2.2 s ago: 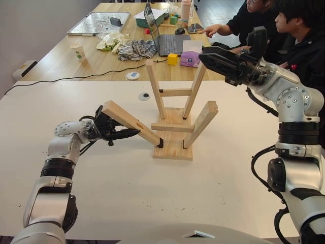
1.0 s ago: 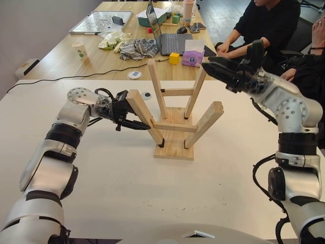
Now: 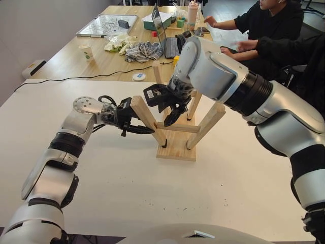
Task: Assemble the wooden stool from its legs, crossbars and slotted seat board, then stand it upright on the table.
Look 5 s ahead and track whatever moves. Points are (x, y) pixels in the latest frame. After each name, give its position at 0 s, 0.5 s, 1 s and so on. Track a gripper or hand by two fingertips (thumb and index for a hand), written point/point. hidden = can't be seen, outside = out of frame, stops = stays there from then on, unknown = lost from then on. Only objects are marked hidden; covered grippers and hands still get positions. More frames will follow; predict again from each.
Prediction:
wooden stool leg: (149, 123) (149, 122) (149, 122) (149, 121) (150, 121) (149, 121) (149, 122) (151, 122) (152, 121) (154, 121) (156, 122)
left gripper: (155, 132)/(152, 125) (155, 131)/(152, 125) (155, 130)/(152, 124) (155, 129)/(152, 123) (155, 129)/(152, 123) (154, 130)/(151, 124) (155, 131)/(152, 125) (157, 131)/(154, 125) (158, 131)/(155, 125) (159, 130)/(157, 124) (161, 131)/(159, 125)
right gripper: (165, 127)/(167, 111) (169, 127)/(170, 113) (173, 128)/(173, 114) (176, 129)/(176, 117) (174, 130)/(175, 121) (172, 130)/(173, 121) (172, 130)/(173, 121) (173, 130)/(175, 121) (174, 130)/(176, 121) (172, 123)/(174, 115) (174, 125)/(176, 117)
hand of first person on the left: (208, 23)/(204, 21) (208, 25)/(203, 23) (207, 27)/(202, 25) (209, 29)/(203, 27) (229, 26)/(222, 26) (234, 29)/(229, 32) (226, 46)/(221, 49) (226, 54)/(221, 56) (224, 54)/(220, 55) (224, 56)/(220, 57) (224, 57)/(219, 59)
hand of first person on the right: (225, 49)/(220, 49) (245, 48)/(241, 52) (265, 48)/(262, 55) (286, 50)/(283, 59) (279, 37)/(274, 44) (249, 30)/(242, 34) (231, 45)/(222, 48) (227, 52)/(222, 56) (227, 55)/(223, 59) (231, 59)/(227, 63) (230, 59)/(226, 64)
hand of second person on the left: (240, 49)/(237, 43) (262, 65)/(256, 62) (284, 81)/(276, 81) (298, 85)/(289, 86) (292, 68)/(284, 65) (292, 65)/(283, 64) (289, 65)/(280, 65) (295, 70)/(285, 71) stops
hand of second person on the right: outside outside outside outside (301, 65)/(287, 68) (296, 65)/(281, 66) (297, 67)/(279, 67) (304, 79)/(289, 82) outside outside outside

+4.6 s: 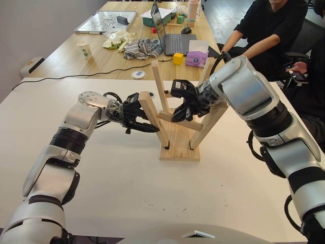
slotted wooden seat board: (180, 134) (181, 134) (181, 134) (182, 134) (187, 137) (190, 139) (193, 142) (192, 142) (192, 142) (192, 142) (172, 155)
wooden stool leg: (154, 121) (156, 122) (156, 123) (158, 123) (167, 124) (170, 129) (173, 135) (172, 135) (172, 135) (175, 136) (204, 153)
wooden stool leg: (209, 126) (212, 127) (211, 127) (212, 128) (220, 128) (225, 132) (231, 136) (229, 136) (229, 136) (232, 133) (203, 113)
wooden stool leg: (160, 90) (162, 91) (162, 93) (162, 94) (171, 93) (172, 95) (173, 98) (172, 99) (172, 99) (170, 100) (135, 147)
wooden stool leg: (202, 89) (203, 90) (202, 91) (203, 92) (209, 93) (213, 94) (216, 96) (214, 97) (215, 97) (211, 96) (148, 110)
short wooden crossbar: (180, 121) (183, 125) (183, 126) (185, 128) (192, 130) (196, 135) (200, 140) (198, 139) (199, 139) (202, 138) (200, 133)
short wooden crossbar: (181, 93) (182, 94) (182, 95) (183, 95) (190, 96) (192, 98) (194, 100) (192, 101) (193, 101) (190, 101) (145, 127)
left gripper: (159, 130)/(157, 124) (161, 131)/(159, 125) (161, 132)/(159, 126) (164, 132)/(161, 126) (171, 133)/(169, 126) (167, 147)/(165, 136) (164, 162)/(162, 146) (116, 117)/(103, 113) (118, 112)/(105, 108) (120, 109)/(106, 105) (116, 127)/(104, 121)
right gripper: (172, 121)/(174, 114) (174, 126)/(176, 118) (174, 127)/(176, 119) (174, 130)/(175, 122) (169, 108)/(174, 99) (205, 68)/(207, 62) (242, 27)/(241, 24) (235, 161)/(242, 147) (201, 158)/(215, 153) (204, 144)/(214, 144) (205, 137)/(209, 127)
hand of first person on the left: (224, 56)/(220, 58) (224, 57)/(219, 59) (222, 59)/(218, 61) (222, 60)/(218, 63) (226, 57)/(222, 59) (222, 54)/(218, 56) (218, 51)/(214, 53) stops
hand of first person on the right: (233, 59)/(228, 64) (230, 59)/(226, 64) (227, 63)/(223, 67) (227, 64)/(223, 68) (234, 60)/(229, 64) (229, 55)/(223, 60) (223, 50)/(218, 55) (221, 53)/(216, 59) stops
hand of second person on the left: (296, 68)/(286, 70) (295, 69)/(284, 70) (292, 71)/(282, 73) (292, 72)/(282, 74) (298, 71)/(289, 73) outside outside (284, 66)/(273, 69) (285, 66)/(275, 69) stops
hand of second person on the right: outside outside outside outside (318, 95)/(306, 97) outside outside (307, 88)/(296, 94) (308, 90)/(297, 95) (307, 90)/(296, 95) (309, 88)/(297, 94)

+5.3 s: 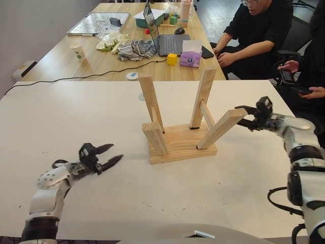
slotted wooden seat board: (182, 142) (181, 142) (181, 142) (184, 144) (192, 152) (196, 157) (196, 157) (192, 140) (183, 97) (174, 61) (168, 57)
wooden stool leg: (220, 129) (219, 129) (220, 129) (211, 97) (219, 108) (223, 115) (222, 115) (222, 114) hidden hidden (184, 69)
wooden stool leg: (203, 99) (202, 99) (202, 99) (194, 101) (205, 123) (211, 136) (210, 136) (208, 129) (202, 111) (196, 96) (191, 94)
wooden stool leg: (156, 139) (156, 139) (156, 139) (150, 107) (162, 111) (169, 113) (169, 113) (169, 113) hidden hidden hidden
wooden stool leg: (152, 105) (151, 105) (151, 105) (148, 109) hidden hidden hidden hidden hidden (148, 97) (145, 97)
short wooden crossbar: (208, 116) (207, 116) (207, 116) (200, 101) (209, 118) (213, 128) (212, 128) (213, 128) hidden hidden hidden
left gripper: (123, 155)/(114, 144) (156, 151)/(148, 139) (165, 152)/(159, 141) (155, 127)/(151, 127) (125, 128)/(121, 128) (124, 142)/(118, 134) (153, 163)/(146, 143) (155, 145)/(149, 128) (144, 96)/(139, 92) (135, 54)/(132, 60) (92, 48)/(91, 55)
right gripper: (234, 122)/(235, 108) (212, 144)/(217, 132) (203, 147)/(209, 137) (205, 129)/(209, 127) (225, 134)/(229, 134) (235, 152)/(239, 142) (229, 172)/(233, 147) (220, 150)/(226, 134) (216, 104)/(220, 100) (207, 60)/(210, 66) (217, 58)/(222, 63)
hand of first person on the left: (218, 53)/(215, 55) (218, 53)/(214, 55) (218, 53)/(214, 55) (218, 51)/(214, 53) (218, 52)/(214, 54) (218, 54)/(214, 56) (216, 54)/(212, 57) (218, 51)/(214, 53) (222, 44)/(218, 46) (221, 43)/(217, 45) (218, 49)/(215, 50)
hand of first person on the right: (222, 54)/(218, 59) (222, 54)/(217, 58) (222, 54)/(217, 58) (223, 51)/(218, 56) (223, 53)/(218, 57) (222, 54)/(217, 59) (220, 55)/(216, 60) (222, 54)/(217, 58) (224, 51)/(220, 55) stops
hand of second person on the left: (287, 66)/(278, 68) (287, 65)/(277, 68) (287, 65)/(277, 68) (288, 64)/(278, 67) (288, 65)/(278, 68) (287, 66)/(277, 69) (286, 68)/(276, 70) (289, 70)/(278, 74) (295, 73)/(283, 76) (301, 74)/(290, 76) (302, 73)/(292, 76)
hand of second person on the right: (310, 88)/(299, 94) (309, 89)/(297, 94) (300, 88)/(296, 95) (304, 87)/(296, 95) (300, 92)/(291, 96) (295, 92)/(285, 94) (291, 87)/(281, 88) (290, 87)/(281, 88) outside outside (299, 93)/(297, 98)

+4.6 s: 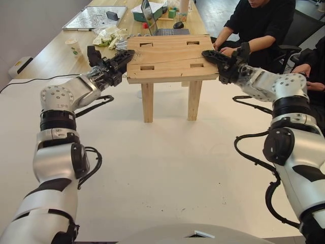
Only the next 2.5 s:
slotted wooden seat board: (172, 58) (167, 57) (164, 57) stops
wooden stool leg: (187, 66) (183, 70) (180, 73) stops
wooden stool leg: (194, 96) (191, 93) (188, 92) stops
left gripper: (135, 51)/(132, 58) (82, 47)/(81, 55) (65, 57)/(60, 64) (104, 91)/(84, 94) (112, 98)/(90, 100) (114, 99)/(92, 100)
right gripper: (202, 53)/(205, 59) (221, 59)/(226, 64) (226, 73)/(235, 77) (210, 98)/(226, 101) (206, 103)/(223, 105) (205, 103)/(222, 105)
hand of first person on the left: (218, 48)/(214, 49) (218, 49)/(215, 50) (219, 45)/(216, 48) (220, 34)/(217, 40) (201, 32)/(197, 34) (181, 32)/(176, 29)
hand of second person on the left: (303, 73)/(292, 75) (302, 73)/(292, 76) (301, 74)/(292, 77) (300, 74)/(291, 78) (304, 67)/(294, 69) (308, 60)/(298, 61)
hand of second person on the right: (308, 83)/(303, 87) (297, 96)/(295, 101) (290, 104)/(291, 109) (290, 106)/(291, 111) (295, 88)/(295, 93) (300, 70)/(298, 76)

